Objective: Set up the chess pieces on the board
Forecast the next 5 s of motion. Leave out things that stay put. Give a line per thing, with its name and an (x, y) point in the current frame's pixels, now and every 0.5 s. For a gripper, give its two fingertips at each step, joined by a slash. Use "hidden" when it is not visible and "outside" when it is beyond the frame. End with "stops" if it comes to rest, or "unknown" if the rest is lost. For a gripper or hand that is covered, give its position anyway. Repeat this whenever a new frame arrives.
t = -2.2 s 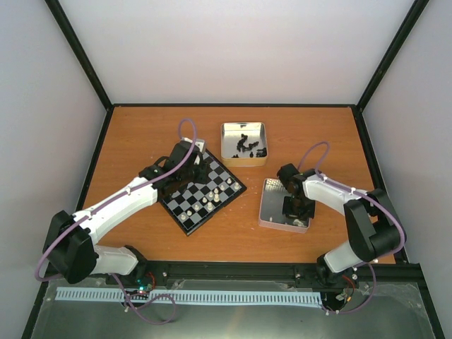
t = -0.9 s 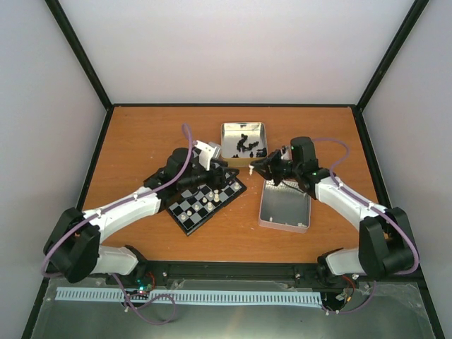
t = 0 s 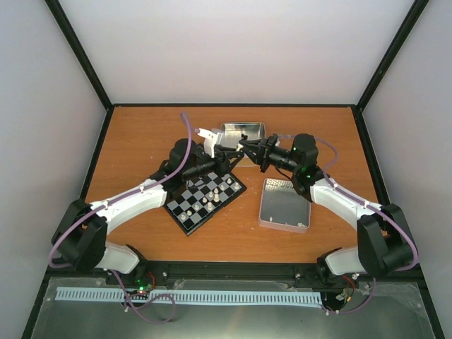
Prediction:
white chess piece: (239, 148) (240, 147) (239, 148) hidden hidden (202, 212) stops
left gripper: (240, 157)/(243, 152) (239, 155)/(241, 150) (235, 161)/(237, 157) (223, 178)/(226, 174) (210, 198)/(213, 195) (198, 215)/(202, 212) (197, 216)/(202, 213) (198, 215)/(203, 212) (198, 215)/(204, 211) (199, 213)/(206, 210) (200, 210)/(208, 208)
right gripper: (239, 143)/(241, 148) (239, 143)/(241, 149) (241, 144)/(243, 152) (245, 146)/(248, 158) (250, 155)/(255, 169) (256, 169)/(262, 182) (262, 171)/(268, 184) (265, 172)/(271, 185) (268, 172)/(273, 186) (270, 175)/(276, 188) (272, 178)/(279, 191)

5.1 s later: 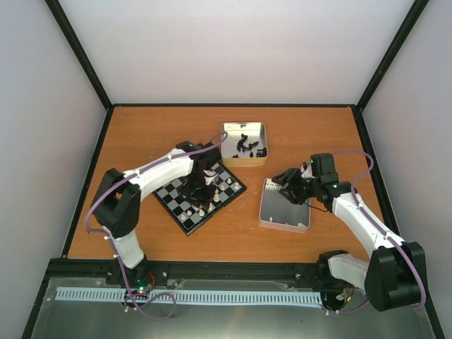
pink metal tin: (285, 206) (285, 206) (284, 212) (283, 217) stops
white chess piece: (286, 224) (286, 224) (285, 231) (285, 236) (284, 234) (281, 222) (282, 220) (282, 221) (282, 225) (282, 227) hidden
white chess piece: (299, 225) (299, 225) (298, 233) (298, 238) stops
white chess piece: (303, 225) (303, 225) (302, 233) (302, 238) stops
white chess pawn: (270, 219) (270, 219) (269, 226) (268, 232) stops
left gripper: (200, 209)/(208, 207) (212, 186)/(220, 180) (217, 171)/(225, 159) (216, 168)/(224, 154) (213, 165)/(219, 151) (205, 157)/(209, 144) (205, 161)/(210, 147) (203, 167)/(208, 153) (200, 173)/(204, 160) (200, 173)/(204, 160) (213, 173)/(217, 163)
right gripper: (272, 179)/(280, 191) (283, 204)/(294, 209) (281, 225)/(293, 229) (280, 233)/(290, 235) (279, 231)/(287, 233) (278, 219)/(285, 220) (278, 216)/(285, 218) (278, 218)/(285, 220) (278, 223)/(285, 224) (278, 226)/(285, 227) (265, 207)/(270, 209)

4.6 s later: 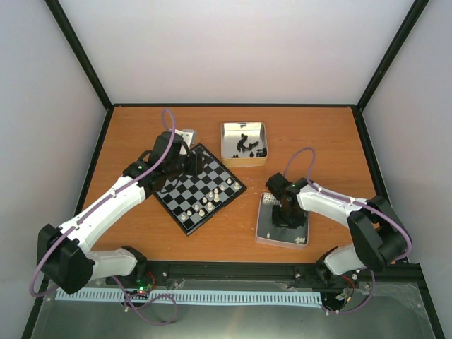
white chess piece: hidden hidden (244, 174) (239, 179) hidden (238, 179) hidden hidden hidden hidden (230, 191)
left gripper: (200, 173)/(204, 160) (218, 173)/(222, 164) (234, 174)/(238, 169) (236, 179)/(241, 174) (236, 181)/(239, 177) (234, 182)/(237, 178) (228, 189)/(231, 185) (224, 194)/(228, 190) (226, 195)/(230, 191) stops
right gripper: (279, 227)/(285, 227) (260, 199)/(264, 201) (243, 178)/(245, 181) (236, 182)/(239, 185) (235, 183)/(239, 187) (237, 186)/(245, 196) (256, 188)/(260, 199) (269, 189)/(270, 202) stops

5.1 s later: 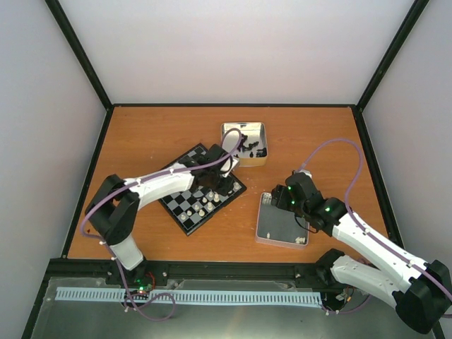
pink metal tin: (282, 220) (282, 220) (282, 220) (282, 221) (282, 219) (282, 218) (282, 218) (281, 211) (271, 205) (276, 203) (280, 203)
white chess piece: (298, 240) (298, 240) (298, 241) (298, 242) (298, 239) (298, 237) (298, 237) (293, 232) (264, 226) (259, 219) (259, 216)
white chess piece: (302, 240) (302, 240) (302, 241) (302, 241) (302, 239) (302, 237) (302, 237) (297, 232) (268, 227) (263, 221) (263, 219)
white chess pawn: (268, 235) (268, 235) (268, 236) (267, 236) (264, 234) (261, 232) (261, 232) (258, 222) (247, 200) hidden hidden
left gripper: (225, 194)/(232, 189) (221, 187)/(229, 176) (212, 186)/(218, 172) (207, 179)/(211, 165) (208, 177)/(213, 163) (209, 176)/(214, 162) (212, 182)/(216, 168) (212, 183)/(217, 169) (209, 186)/(213, 173) stops
right gripper: (272, 191)/(273, 204) (274, 208)/(280, 218) (277, 235)/(294, 238) (274, 234)/(289, 238) (268, 222)/(280, 224) (265, 210)/(273, 211) (271, 200)/(277, 199) (272, 192)/(278, 190) (280, 196)/(287, 198) (288, 200)/(294, 204) (291, 195)/(297, 199)

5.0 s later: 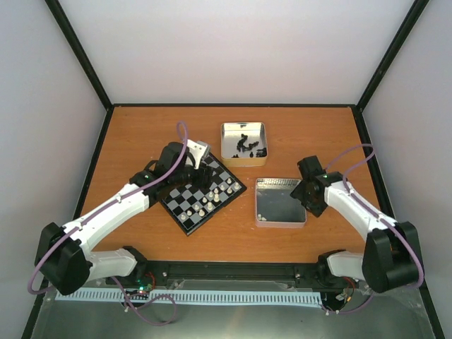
white chess piece: (259, 216) (259, 216) (259, 216) hidden hidden (243, 191) hidden hidden hidden (188, 224) (188, 224)
left gripper: (208, 186)/(213, 173) (208, 186)/(213, 173) (208, 186)/(213, 173) (208, 186)/(213, 172) (199, 184)/(204, 169) (184, 182)/(188, 166) (157, 166)/(151, 144) (143, 157)/(131, 132) (147, 159)/(137, 132) (152, 158)/(141, 131) (159, 158)/(151, 131)
right gripper: (291, 195)/(297, 198) (275, 198)/(285, 202) (261, 213)/(270, 214) (261, 215)/(267, 216) (253, 205)/(258, 207) (241, 189)/(245, 194) (206, 211)/(210, 214) (185, 223)/(190, 225) (185, 222)/(191, 224) (201, 201)/(209, 206) (229, 191)/(236, 198)

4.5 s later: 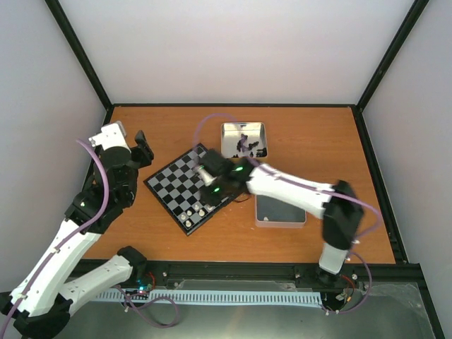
white chess pawn: hidden hidden (261, 187) (260, 189) (260, 190) (260, 191) (260, 192) (260, 192) (259, 193) (260, 195) (262, 197)
left gripper: (152, 158)/(141, 131) (160, 158)/(151, 131) (167, 158)/(162, 132) (169, 159)/(164, 133) (171, 160)/(166, 134) (174, 161)/(168, 135) (174, 161)/(169, 136) (174, 162)/(169, 137) (174, 163)/(169, 138) (177, 165)/(174, 141) (179, 167)/(178, 143)
right gripper: (201, 200)/(209, 206) (229, 191)/(237, 198) (257, 182)/(264, 191) (258, 183)/(265, 192) (258, 185)/(264, 193) (258, 186)/(264, 194) (258, 188)/(264, 195) (257, 188)/(264, 195) (256, 187)/(263, 195) (256, 188)/(265, 195) (256, 192)/(266, 197)

